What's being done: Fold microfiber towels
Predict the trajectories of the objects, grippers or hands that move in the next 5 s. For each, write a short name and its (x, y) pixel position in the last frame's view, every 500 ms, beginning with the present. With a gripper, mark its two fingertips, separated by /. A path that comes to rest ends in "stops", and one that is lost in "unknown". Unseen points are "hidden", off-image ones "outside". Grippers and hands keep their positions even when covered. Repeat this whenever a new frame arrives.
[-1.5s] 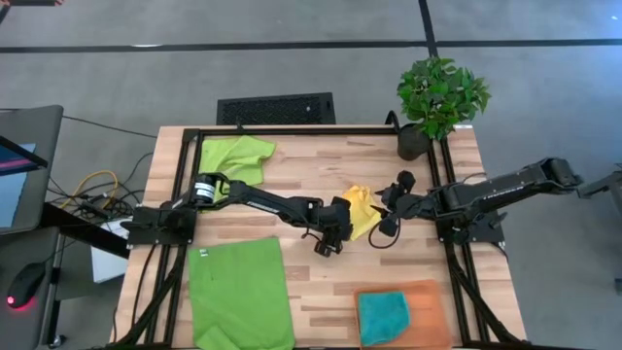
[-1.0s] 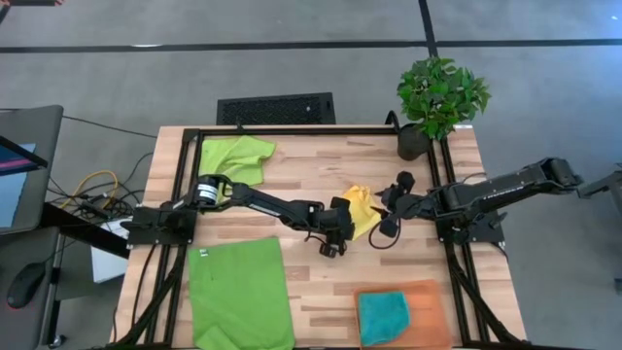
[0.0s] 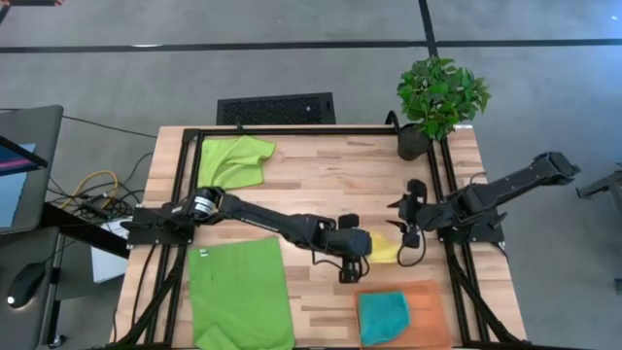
yellow towel: (376, 247) (379, 265) (382, 282) (385, 294) (386, 303) (385, 309) (386, 314) (384, 315) (383, 316) stops
robot's left gripper: (366, 252)/(366, 252) (370, 276)/(370, 276) (371, 296)/(371, 296) (373, 310)/(373, 310) (373, 321)/(373, 321) (377, 327)/(377, 327) (375, 330)/(375, 330) (377, 323)/(373, 334) (379, 325)/(373, 338) (360, 309)/(355, 322) (351, 300)/(347, 313)
robot's right gripper: (386, 221)/(388, 206) (388, 226)/(388, 211) (388, 229)/(388, 214) (396, 252)/(390, 237) (401, 257)/(394, 242) (403, 259)/(396, 244) (403, 259)/(396, 244) (403, 259)/(396, 244) (404, 263)/(397, 248) (400, 279)/(391, 264) (391, 305)/(380, 291)

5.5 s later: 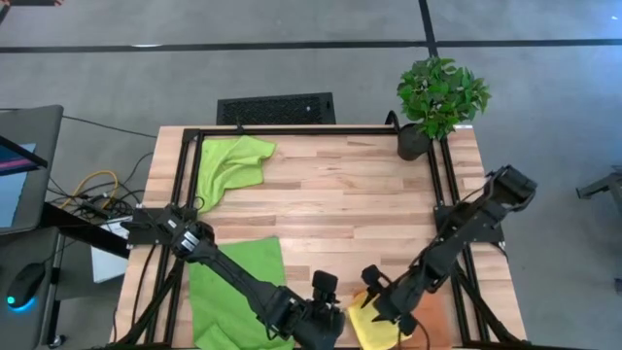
robot's left gripper: (339, 303)/(337, 316) (335, 308)/(332, 321) (328, 297)/(327, 310) (294, 259)/(297, 271) (258, 204)/(264, 214) (248, 183)/(256, 189) (260, 173)/(268, 178) (259, 179)/(267, 185) (257, 177)/(265, 182) (266, 183)/(266, 183) (280, 195)/(280, 195)
robot's right gripper: (372, 321)/(362, 307) (375, 317)/(366, 302) (381, 319)/(371, 303) (376, 282)/(370, 264) (365, 262)/(361, 245) (351, 225)/(352, 208) (348, 210)/(351, 194) (347, 206)/(350, 190) (346, 199)/(350, 184) stops

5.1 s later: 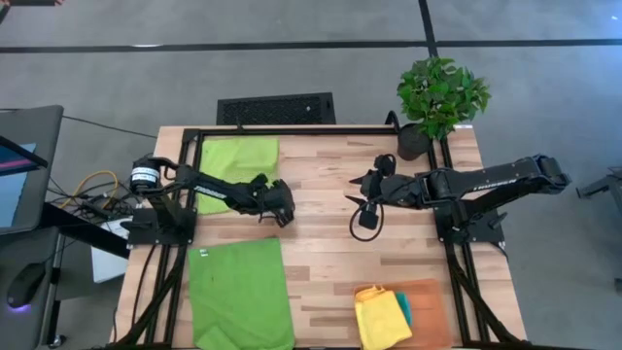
light green towel: (239, 174) (257, 186) (262, 191) (266, 193) (267, 196) (269, 200) (274, 208) (274, 210) (273, 209) (272, 209) (284, 208)
robot's left gripper: (283, 199)/(283, 199) (301, 216)/(301, 216) (303, 225)/(303, 225) (301, 231)/(301, 231) (301, 231)/(301, 231) (296, 231)/(296, 231) (295, 234)/(295, 234) (279, 229)/(279, 229) (263, 222)/(263, 222) stops
robot's right gripper: (346, 196)/(351, 181) (347, 196)/(351, 181) (347, 203)/(349, 187) (330, 219)/(328, 204) (320, 236)/(315, 222) (312, 237)/(306, 224) (310, 227)/(305, 214) (313, 227)/(308, 215) (319, 225)/(315, 212) (322, 220)/(319, 207) (323, 211)/(323, 210)

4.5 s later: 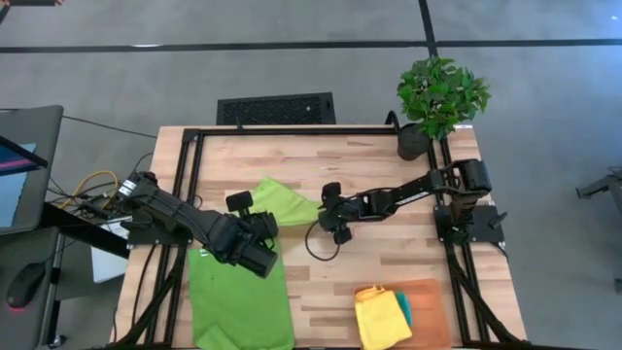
light green towel: (272, 209) (284, 208) (296, 206) (305, 193) (315, 167) (329, 169) (327, 190) (323, 203) (324, 198) (324, 191) (325, 190)
robot's left gripper: (262, 223)/(262, 223) (261, 223)/(261, 223) (257, 219)/(257, 219) (271, 185)/(271, 185) (273, 137)/(273, 137) (288, 165)/(288, 165) (282, 211)/(282, 211) (277, 231)/(277, 231) (280, 205)/(280, 205) (281, 186)/(281, 186) (282, 177)/(282, 177)
robot's right gripper: (322, 220)/(319, 207) (323, 211)/(323, 210) (337, 194)/(337, 194) (350, 178)/(350, 177) (366, 140)/(366, 139) (373, 165)/(373, 165) (371, 209)/(371, 209) (366, 240)/(366, 239) (369, 209)/(369, 209) (369, 184)/(369, 183) (368, 172)/(368, 172)

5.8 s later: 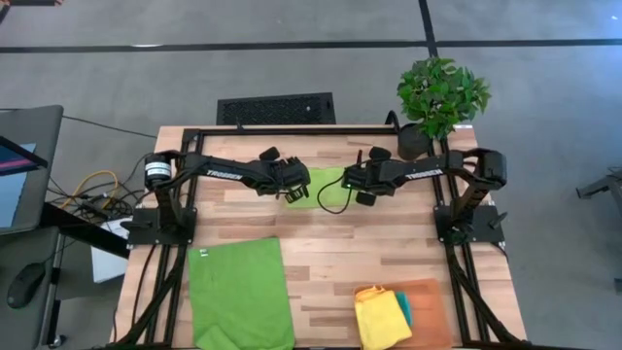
light green towel: (327, 188) (327, 187) (327, 187) (327, 187) (327, 186) (327, 186) (338, 186) (343, 186) (343, 187) stops
robot's left gripper: (287, 168)/(290, 173) (288, 196)/(290, 203) (292, 206)/(293, 213) (291, 201)/(292, 208) (291, 200)/(292, 206) (289, 198)/(290, 202) (312, 189)/(312, 189) (323, 187)/(323, 187) (319, 189)/(319, 189) (312, 191)/(312, 191) (317, 190)/(317, 190)
robot's right gripper: (367, 176)/(371, 166) (364, 183)/(369, 170) (362, 193)/(366, 179) (362, 192)/(366, 179) (362, 192)/(367, 179) (363, 192)/(367, 179) (370, 189)/(374, 175) (369, 184)/(374, 172) (365, 191)/(370, 180) (353, 195)/(358, 184) (353, 193)/(358, 181)

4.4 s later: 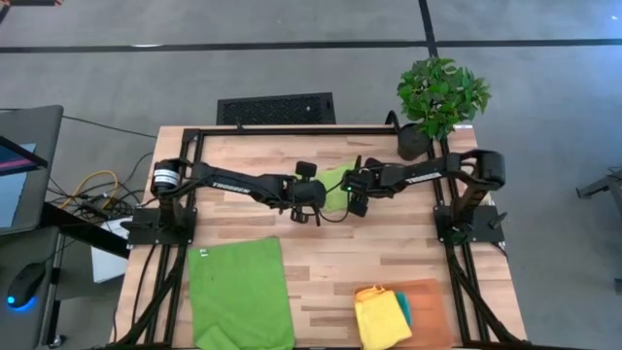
light green towel: (339, 189) (339, 192) (345, 191) (348, 190) (350, 190) (349, 190) (347, 190) (347, 190) (347, 190) (350, 190) (359, 209)
robot's left gripper: (314, 189)/(314, 189) (314, 192)/(314, 192) (335, 185)/(335, 185) (353, 182)/(353, 182) (359, 181)/(359, 182) (360, 178)/(358, 186) (336, 203)/(333, 212) (338, 207)/(335, 216) (341, 201)/(339, 209) (339, 203)/(337, 209) (349, 221)/(349, 221)
robot's right gripper: (356, 195)/(360, 183) (351, 194)/(355, 182) (368, 183)/(374, 170) (369, 183)/(376, 170) (370, 184)/(376, 171) (370, 184)/(376, 171) (372, 184)/(378, 171) (372, 184)/(378, 171) (372, 184)/(378, 171) (374, 185)/(380, 172) (385, 195)/(389, 181)

